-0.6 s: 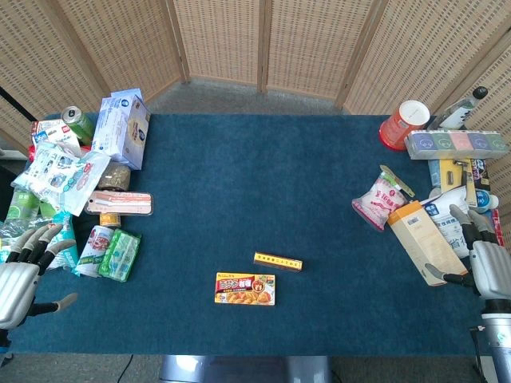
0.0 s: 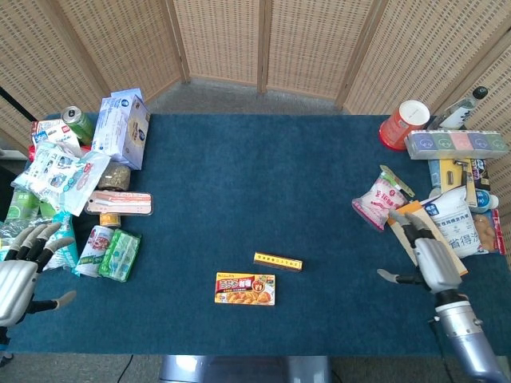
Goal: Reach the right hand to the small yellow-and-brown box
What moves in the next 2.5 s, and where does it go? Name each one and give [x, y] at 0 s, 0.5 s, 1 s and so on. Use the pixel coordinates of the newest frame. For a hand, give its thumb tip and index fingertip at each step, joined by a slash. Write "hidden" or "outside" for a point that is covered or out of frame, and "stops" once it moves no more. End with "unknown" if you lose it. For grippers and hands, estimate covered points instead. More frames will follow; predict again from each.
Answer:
small yellow-and-brown box: [278, 262] [278, 262] [278, 262] [278, 262] [284, 258] [294, 249]
left hand: [74, 293]/[73, 240] [67, 290]/[62, 236] [63, 288]/[57, 235] [63, 288]/[58, 235] stops
right hand: [378, 271]/[390, 211] [305, 286]/[299, 227] [287, 287]/[279, 231] [280, 278]/[273, 235] [284, 270]/[290, 254] [294, 259]/[301, 245]

